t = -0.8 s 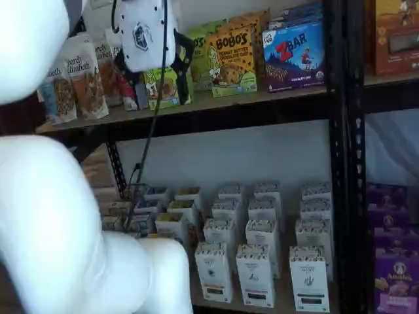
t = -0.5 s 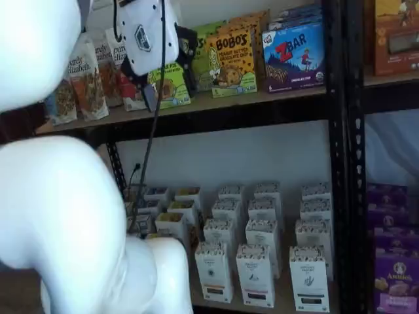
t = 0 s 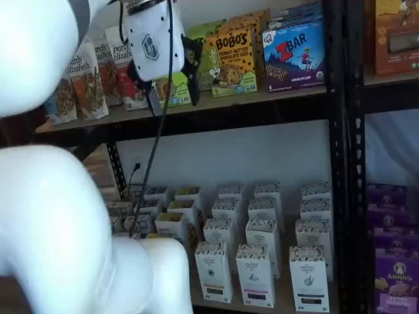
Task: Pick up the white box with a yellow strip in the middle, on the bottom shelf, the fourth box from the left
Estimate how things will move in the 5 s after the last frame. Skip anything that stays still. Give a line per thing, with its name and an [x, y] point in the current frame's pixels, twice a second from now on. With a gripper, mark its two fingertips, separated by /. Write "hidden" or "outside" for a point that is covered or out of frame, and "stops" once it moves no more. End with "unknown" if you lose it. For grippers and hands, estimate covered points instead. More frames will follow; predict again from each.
gripper: [158, 105]/[195, 95] [166, 121]/[200, 112] [172, 142]/[203, 134] [173, 158]/[202, 153] [174, 173]/[202, 170] [176, 188]/[204, 186] [177, 204]/[204, 203] [180, 218]/[205, 218] [184, 224]/[209, 224] [187, 228]/[211, 228] [190, 233]/[213, 233]

